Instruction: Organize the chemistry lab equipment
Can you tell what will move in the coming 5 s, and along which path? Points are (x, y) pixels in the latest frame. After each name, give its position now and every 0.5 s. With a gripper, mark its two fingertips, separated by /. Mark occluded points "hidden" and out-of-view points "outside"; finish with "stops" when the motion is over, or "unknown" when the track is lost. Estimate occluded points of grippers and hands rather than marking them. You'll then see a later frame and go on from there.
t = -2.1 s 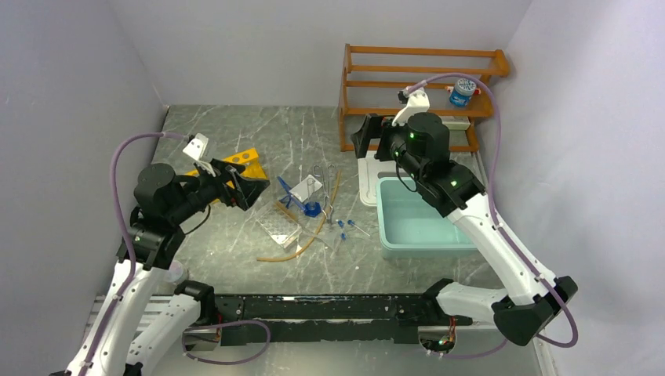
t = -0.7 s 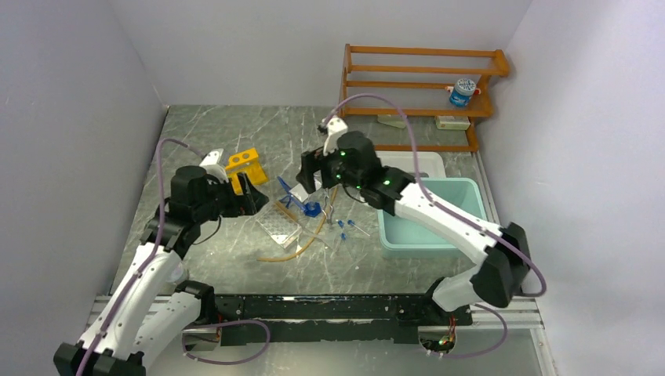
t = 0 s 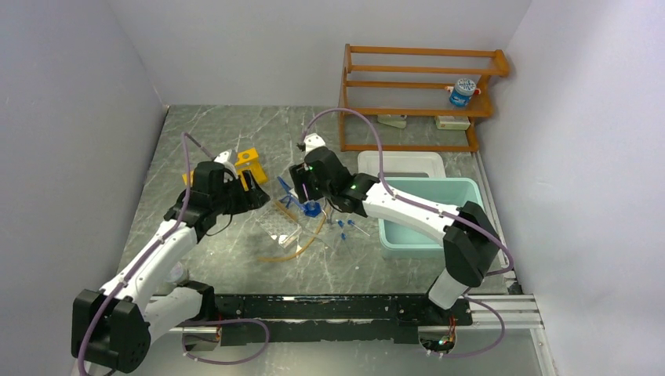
robot's left gripper: (250, 201)/(268, 197) (266, 164)/(280, 161) (270, 167)/(284, 165) (269, 171)/(280, 169) (276, 170)/(280, 170) (284, 145)/(288, 145) (298, 121)/(301, 120) (300, 118)/(303, 117) (291, 118)/(301, 113) (290, 112)/(292, 111) (261, 112)/(264, 112)
robot's right gripper: (297, 189)/(314, 181) (292, 158)/(312, 154) (298, 152)/(315, 151) (295, 155)/(311, 153) (302, 155)/(317, 154) (300, 149)/(316, 149) (282, 140)/(298, 138) (289, 149)/(301, 149) (288, 149)/(292, 148) (288, 149)/(291, 147) (293, 142)/(310, 136)

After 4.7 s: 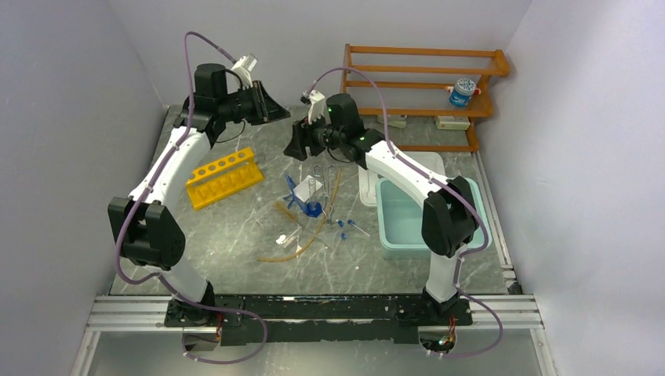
robot's left gripper: (287, 115)/(289, 114) (241, 115)/(245, 115) (229, 121)/(233, 121) (232, 130)/(236, 129) (236, 141)/(240, 141) (234, 141)/(238, 141) (223, 145)/(247, 141) (230, 105)/(255, 105) (293, 158)/(307, 166) (283, 166)/(295, 168) (275, 166)/(289, 166)
robot's right gripper: (285, 152)/(298, 143) (301, 139)/(319, 134) (305, 138)/(323, 136) (308, 138)/(326, 136) (310, 140)/(328, 138) (310, 140)/(327, 139) (308, 137)/(326, 136) (314, 142)/(333, 140) (328, 164)/(346, 160) (303, 199)/(320, 188) (298, 188)/(311, 182)

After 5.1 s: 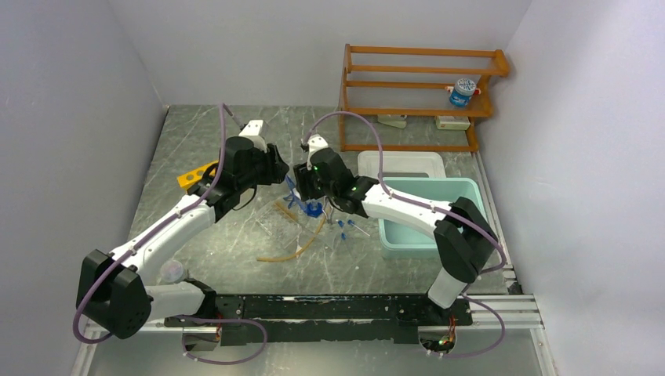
graduated cylinder with blue base: (312, 199) (313, 200) (309, 191) (353, 165) (399, 160) (402, 197) (404, 212) stops
robot's left gripper: (275, 167)/(288, 167) (274, 167)/(288, 167) (275, 168)/(289, 168) (276, 166)/(290, 166) (279, 165)/(292, 165) (284, 169)/(297, 170) (290, 163)/(303, 164) (292, 163)/(306, 164) (286, 167)/(304, 166) (283, 187)/(297, 184) (287, 181)/(294, 180)
robot's right gripper: (297, 187)/(312, 181) (302, 196)/(313, 191) (305, 183)/(310, 181) (346, 142)/(351, 142) (400, 142)/(405, 144) (410, 199)/(414, 204) (409, 202)/(412, 210) (414, 201)/(421, 218) (431, 162)/(442, 178) (386, 144)/(403, 151) (373, 147)/(389, 151)

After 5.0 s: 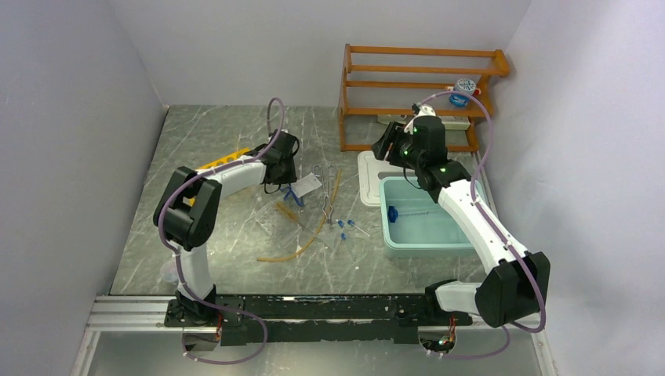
blue safety glasses: (292, 192) (290, 186) (298, 157) (307, 154) (316, 151) (328, 146) (387, 133) (403, 176) (410, 204) stops
robot's left gripper: (287, 181)/(294, 180) (290, 171)/(290, 171) (298, 133)/(299, 133) (314, 140)/(314, 140) (317, 140)/(317, 140) (316, 131)/(330, 133) (304, 110)/(323, 116) (297, 136)/(317, 141) (296, 141)/(316, 146) (302, 139)/(321, 143) (303, 139)/(322, 143)
robot's right gripper: (373, 147)/(389, 151) (364, 146)/(379, 148) (334, 150)/(349, 150) (319, 146)/(332, 145) (324, 145)/(326, 145) (328, 145)/(329, 145) (398, 134)/(398, 135) (436, 191)/(437, 193) (430, 213)/(431, 214) (421, 205)/(422, 207) (418, 203)/(422, 212)

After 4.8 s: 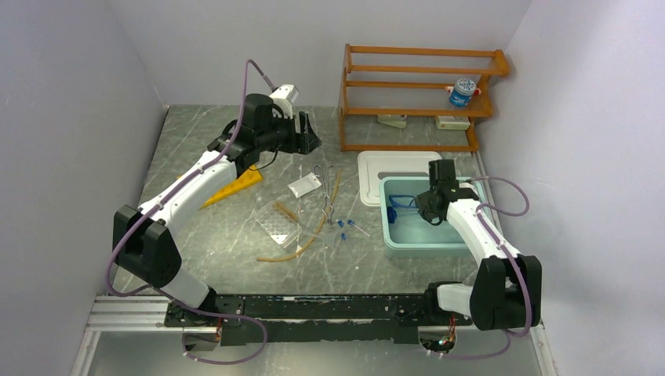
robot's left gripper: (303, 139)/(321, 143) (303, 140)/(322, 143) (304, 145)/(322, 147) (285, 146)/(304, 146) (276, 147)/(295, 145) (276, 148)/(295, 146) (276, 148)/(295, 146) (276, 148)/(295, 146) (276, 153)/(294, 151) stops
robot's right gripper: (419, 206)/(421, 210) (421, 195)/(429, 211) (399, 159)/(413, 171) (319, 168)/(334, 169) (320, 185)/(329, 185) (326, 185)/(334, 186) (328, 188)/(329, 188) (344, 152)/(345, 153) (407, 156)/(408, 157) (435, 209)/(436, 210) (434, 219)/(435, 220)

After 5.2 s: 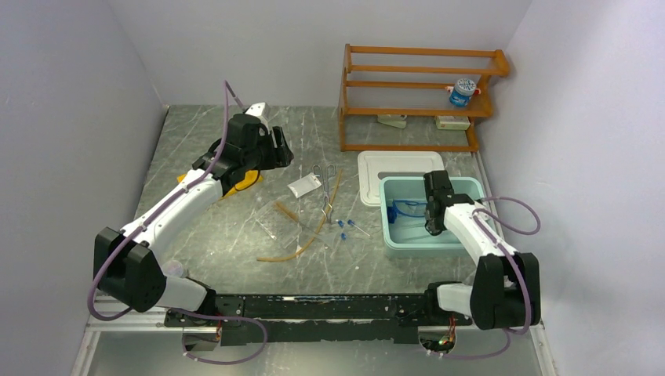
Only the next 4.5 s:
blue safety glasses: (416, 209) (416, 208) (414, 202) (423, 213) (421, 232) stops
robot's left gripper: (274, 157)/(293, 155) (275, 156)/(294, 154) (285, 155)/(305, 155) (314, 190)/(328, 190) (326, 198)/(333, 198) (324, 194)/(333, 195) (326, 193)/(331, 194) (329, 193)/(329, 193) (327, 171)/(327, 171) (317, 189)/(330, 195)
robot's right gripper: (435, 223)/(435, 224) (429, 221)/(430, 226) (437, 204)/(440, 219) (438, 188)/(447, 205) (427, 181)/(438, 194) (424, 180)/(436, 191) (423, 179)/(435, 191) (421, 178)/(433, 189) (388, 169)/(401, 177) (366, 167)/(380, 176)

